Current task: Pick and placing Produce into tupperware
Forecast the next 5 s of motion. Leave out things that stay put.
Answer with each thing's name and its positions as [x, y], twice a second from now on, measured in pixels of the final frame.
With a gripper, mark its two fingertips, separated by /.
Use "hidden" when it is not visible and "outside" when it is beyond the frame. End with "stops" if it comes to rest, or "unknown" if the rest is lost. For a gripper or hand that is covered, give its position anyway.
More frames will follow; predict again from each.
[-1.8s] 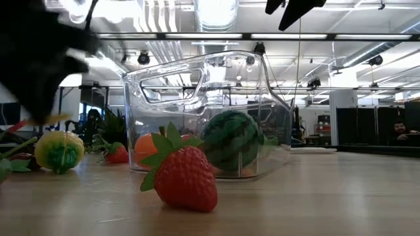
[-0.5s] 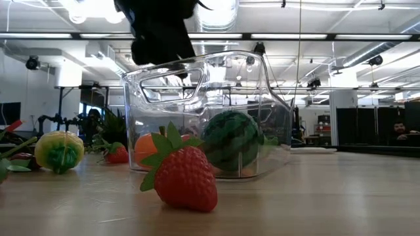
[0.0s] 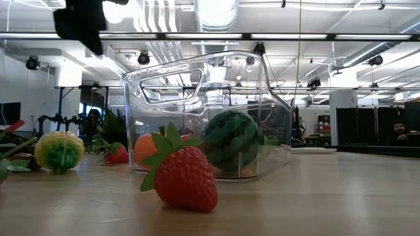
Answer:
dark red cherry: [24, 161] [24, 161] [24, 161] [24, 160] [24, 160] [24, 160] [24, 160] hidden [152, 14] hidden hidden
robot's left gripper: [101, 52]/[105, 31] [12, 118]/outside outside outside outside outside outside outside [128, 22]/[127, 16] [192, 69]/[196, 62] [154, 63]/[160, 46]
robot's right gripper: outside outside outside outside outside/[316, 0] outside outside outside outside/[313, 1] outside outside/[327, 2]

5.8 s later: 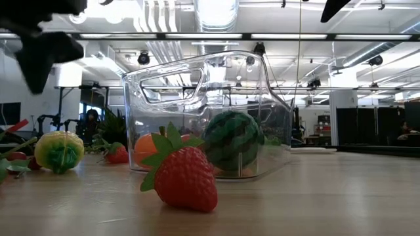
yellow toy pineapple: [60, 152] [60, 152] [60, 152] [64, 151] [76, 150] [84, 149] [87, 149] [90, 148] [89, 149] [100, 118] [165, 28]
robot's left gripper: [39, 92]/outside [74, 106]/[39, 107] [85, 117]/[47, 123] [84, 141]/[47, 150] [92, 140]/[59, 151] [96, 145]/[66, 157] [103, 144]/[74, 156] [106, 140]/[78, 151] [101, 140]/[81, 147] [106, 117]/[88, 122] [163, 22]/[157, 20]

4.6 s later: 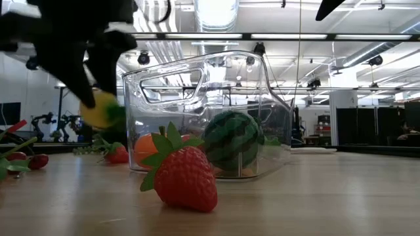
large red strawberry: [182, 172] [182, 172] [182, 172] [182, 172] [182, 172] [182, 172] [182, 172] [182, 172] [182, 172] [185, 172] [237, 170]
yellow toy pineapple: [102, 110] [183, 12] [198, 111] [206, 143] stops
robot's left gripper: [113, 99]/[98, 104] outside [190, 35]/[191, 19] [116, 46]/[114, 32] [76, 62]/[66, 47] [49, 64]/[15, 47] [29, 49]/outside [28, 33]/outside [31, 34]/outside [32, 38]/outside [35, 37]/outside
robot's right gripper: outside/[318, 20] outside/[319, 20] outside/[323, 19] [307, 2]/[326, 21] outside/[323, 19] outside outside outside/[312, 43] [160, 69]/[277, 110] [152, 111]/[263, 143] [214, 160]/[318, 167]

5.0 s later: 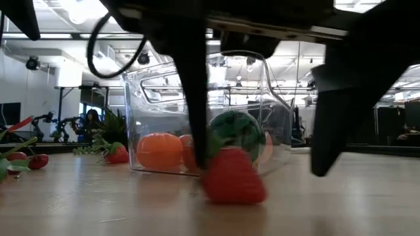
large red strawberry: [230, 170] [339, 165] [341, 164] [343, 163] [346, 163] [342, 145] [304, 58] [281, 5] hidden hidden hidden
robot's left gripper: [35, 37]/outside [35, 36]/outside [35, 36]/outside [35, 36]/outside [35, 36]/outside [35, 36]/outside [35, 36]/outside [35, 36]/outside [29, 45]/outside [8, 78]/outside [31, 124]/outside
robot's right gripper: [208, 158]/[312, 168] [320, 154]/[417, 138] [289, 132]/[376, 127] [310, 149]/[372, 142] [307, 170]/[368, 161] [314, 174]/[357, 167] [320, 149]/[353, 147] outside [212, 43]/[240, 50] outside/[251, 14] outside

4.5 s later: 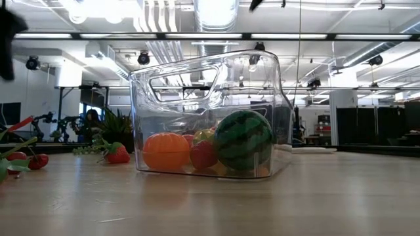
dark red cherry: [37, 162] [37, 162] [37, 162] [35, 162] [34, 162] [58, 128] [155, 10] hidden hidden hidden hidden
robot's left gripper: [8, 78]/outside [31, 124]/outside [59, 142]/[34, 151] [47, 152]/[27, 157] [41, 156]/[29, 159] [64, 124]/[57, 125] [159, 11]/[156, 9] [173, 41]/[162, 30] [53, 79]/[7, 62] [35, 121]/outside [25, 156]/outside
robot's right gripper: outside/[251, 14] outside outside outside outside outside outside outside outside outside outside

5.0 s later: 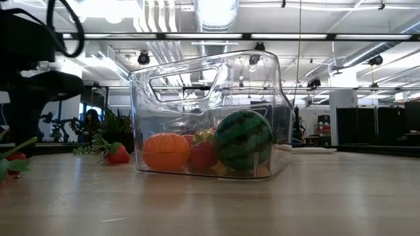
robot's left gripper: [25, 156]/outside [21, 164]/outside [26, 163]/[5, 166] [46, 123]/[41, 123] [154, 27]/[152, 25] [197, 60]/[195, 50] [161, 28]/[160, 3] [156, 13]/outside [158, 42]/[160, 27] [175, 80]/[176, 72] [187, 99]/[187, 94]
robot's right gripper: outside outside outside outside outside outside outside outside outside/[304, 8] outside/[317, 30] [327, 34]/[317, 60]

